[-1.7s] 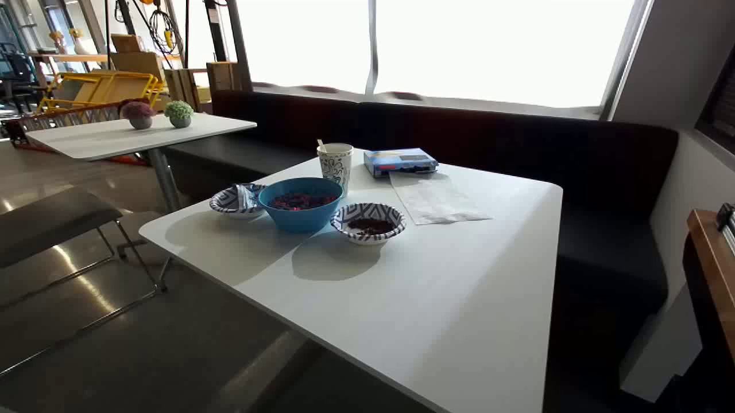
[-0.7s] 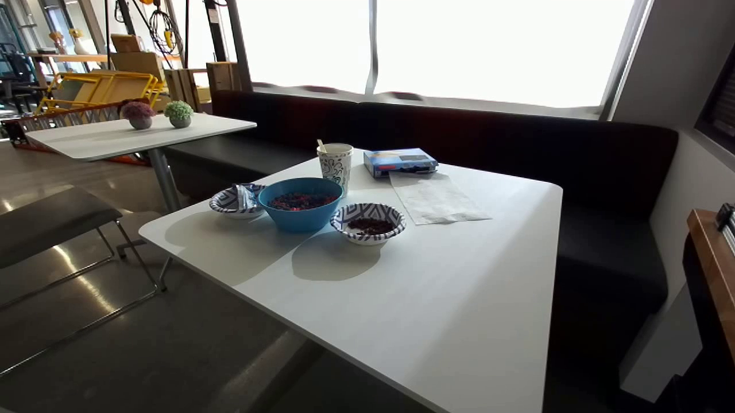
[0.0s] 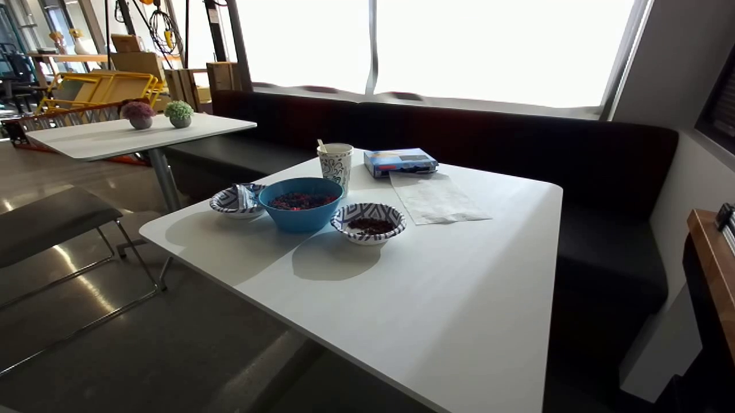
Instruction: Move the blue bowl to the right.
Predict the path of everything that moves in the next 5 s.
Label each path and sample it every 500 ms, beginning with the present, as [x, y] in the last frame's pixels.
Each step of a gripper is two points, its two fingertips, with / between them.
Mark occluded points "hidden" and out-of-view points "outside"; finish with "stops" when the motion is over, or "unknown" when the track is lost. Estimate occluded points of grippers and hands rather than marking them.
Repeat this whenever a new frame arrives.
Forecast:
gripper: outside [444, 55]/[426, 47] [405, 61]/[362, 49] [394, 69]/[348, 57] [363, 87]/[314, 75] [337, 146]/[290, 141] [343, 172]/[300, 171] [352, 186]/[313, 187] [348, 196]/[322, 196] [340, 198]/[333, 197] [339, 199]/[334, 199]

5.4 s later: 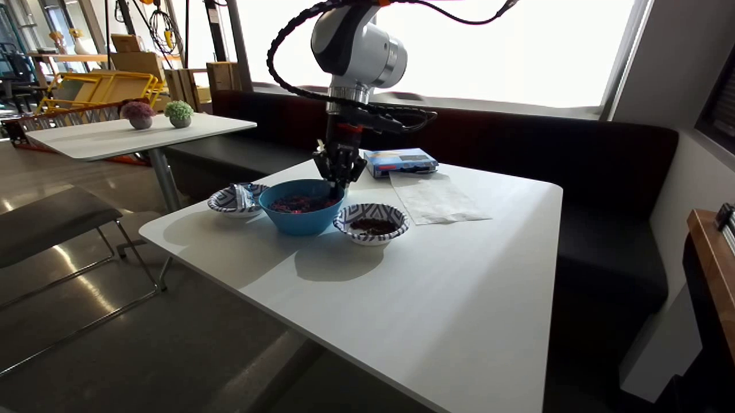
blue bowl: [302, 206] [307, 209] [312, 213] [317, 217] [317, 221] [312, 221] stops
patterned paper bowl with dark contents: [371, 225] [380, 226] [388, 226] [396, 227] stops
gripper: [340, 200]/[335, 200] [344, 201]/[340, 201] [350, 204]/[347, 203] [358, 205]/[354, 203] [352, 203]/[348, 202] [348, 208]/[336, 203] [342, 207]/[324, 202] [346, 202]/[341, 201] [358, 205]/[343, 203] [351, 208]/[338, 206] [350, 210]/[347, 210]

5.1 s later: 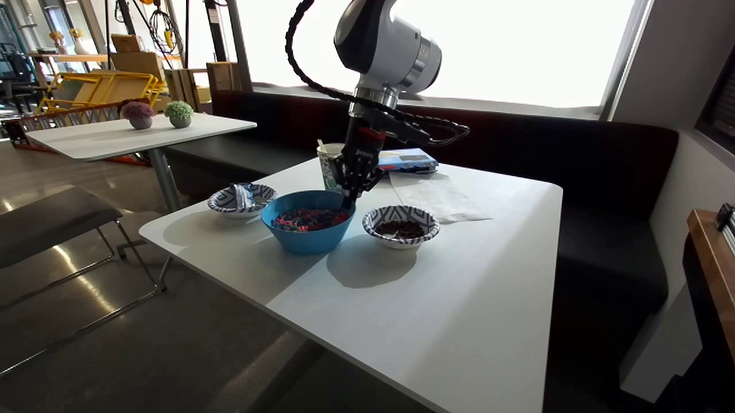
blue bowl: [308, 221] [310, 221] [317, 220] [326, 215] [334, 208] [344, 188] [374, 174] [384, 174] [394, 174] [404, 169] [416, 159]
gripper: [350, 210]/[348, 210] [350, 211]/[348, 210] [360, 208]/[358, 208] [373, 208]/[371, 207] [373, 198]/[371, 197] [383, 177]/[381, 176] [411, 166]/[409, 165] [429, 166]/[427, 165] [433, 164]/[431, 164] [438, 167]/[437, 167] [448, 156]/[447, 156]

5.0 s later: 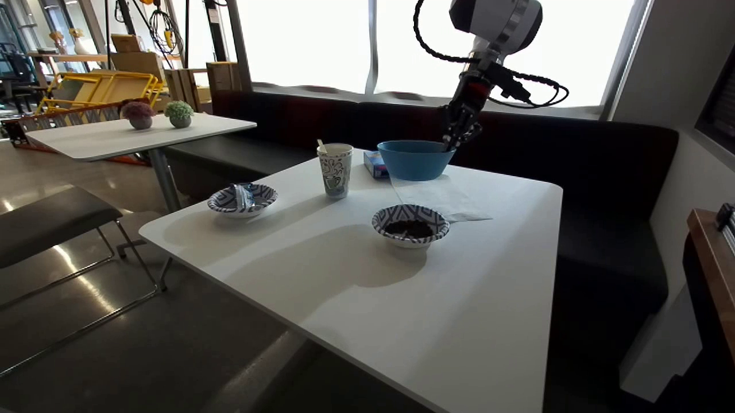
blue bowl: [416, 159] [405, 143] [393, 130] [368, 117] [344, 109] [331, 112] [327, 128] [328, 142] [328, 150] [327, 156] [325, 159]
gripper: [448, 156]/[447, 156] [439, 144]/[437, 143] [425, 130]/[424, 129] [407, 121]/[405, 120] [371, 108]/[369, 107] [359, 114]/[357, 113] [352, 131]/[350, 130] [353, 143]/[352, 142] [354, 151]/[352, 150] [352, 157]/[350, 156] [351, 160]/[350, 159]

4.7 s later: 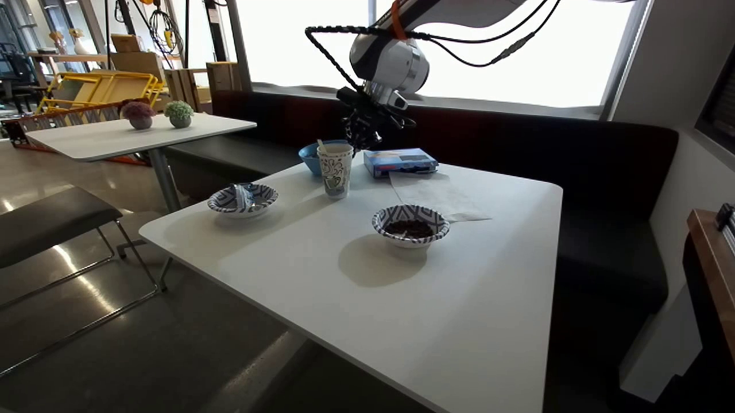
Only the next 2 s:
gripper: [352, 159]/[350, 158] [351, 160]/[349, 159] [353, 154]/[340, 147] [368, 129]/[343, 115] [400, 80]/[372, 72]

